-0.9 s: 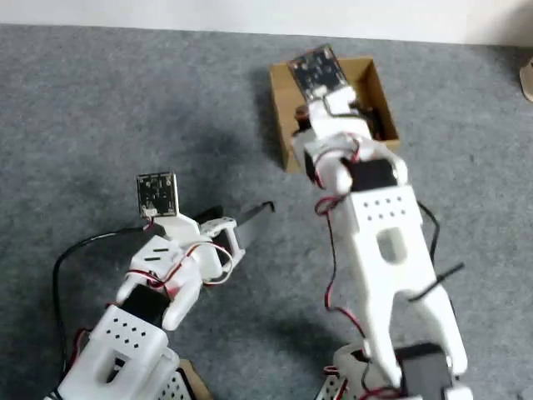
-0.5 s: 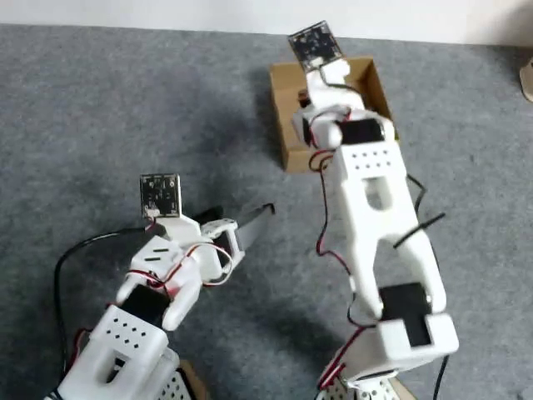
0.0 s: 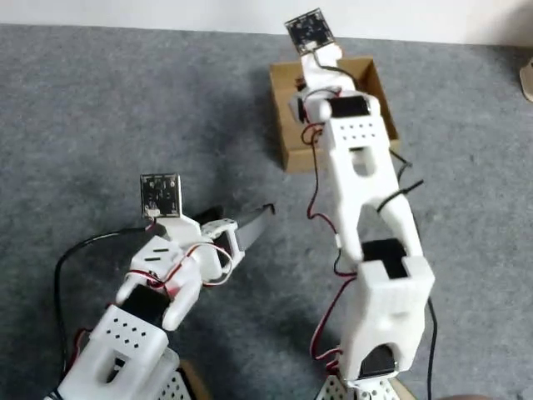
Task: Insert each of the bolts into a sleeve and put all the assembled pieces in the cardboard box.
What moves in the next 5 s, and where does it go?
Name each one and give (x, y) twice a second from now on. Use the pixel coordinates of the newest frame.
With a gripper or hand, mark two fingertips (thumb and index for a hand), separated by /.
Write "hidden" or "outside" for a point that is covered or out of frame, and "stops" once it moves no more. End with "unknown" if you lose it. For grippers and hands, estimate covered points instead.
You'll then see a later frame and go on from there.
bolt assembled in black sleeve: (305, 100) (302, 110) (302, 123) hidden hidden hidden hidden (312, 132) stops
left gripper: (220, 210)/(272, 208) (220, 210)/(272, 208) (220, 210)/(272, 208) (220, 210)/(272, 208) (220, 210)/(272, 208) (220, 210)/(272, 208) (220, 210)/(272, 208) (219, 211)/(265, 210) (212, 218)/(230, 217) (191, 232)/(202, 233) (155, 243)/(164, 244)
right gripper: (298, 102)/(315, 97) (296, 111)/(312, 107) (296, 124)/(311, 121) (298, 130)/(315, 127) (300, 132)/(318, 128) (299, 132)/(320, 128) (302, 120)/(323, 117) (306, 99)/(327, 97) (329, 89)/(349, 87) (359, 100)/(376, 99) (373, 132)/(387, 132)
human hand: outside (413, 398)/(392, 388) (409, 395)/(375, 383) (404, 392)/(373, 378) (425, 374)/(370, 376) (431, 369)/(369, 362) (425, 374)/(361, 358) outside outside outside outside

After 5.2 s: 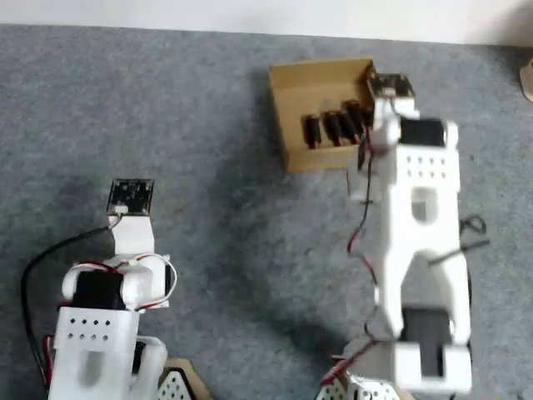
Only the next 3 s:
left gripper: (137, 247)/(147, 248) (107, 256)/(116, 254) (113, 270)/(122, 269) (119, 273)/(128, 273) (124, 276)/(133, 276) stops
right gripper: (375, 150)/(388, 150) (377, 202)/(388, 202) (367, 242)/(377, 241) (358, 259)/(368, 259) (356, 264)/(366, 263) (360, 278)/(370, 277) (361, 282)/(371, 281)

